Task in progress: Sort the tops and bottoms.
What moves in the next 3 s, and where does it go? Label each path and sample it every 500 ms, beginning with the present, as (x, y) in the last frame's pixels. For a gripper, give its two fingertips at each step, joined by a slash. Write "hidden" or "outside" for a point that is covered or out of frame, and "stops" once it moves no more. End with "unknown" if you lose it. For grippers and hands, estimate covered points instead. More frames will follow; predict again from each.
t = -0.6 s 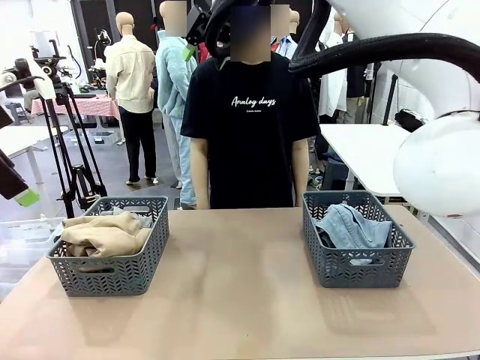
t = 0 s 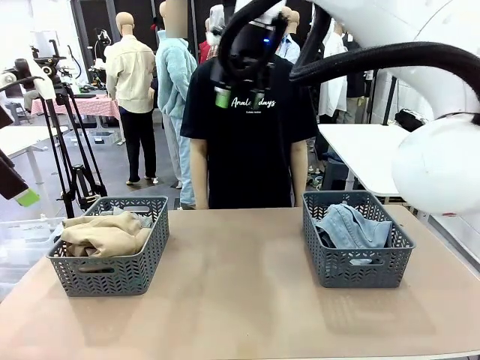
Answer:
robot's right gripper: (250, 107)/(220, 105) (342, 83)/(305, 80) (369, 48)/(325, 35) (359, 50)/(318, 35) stops

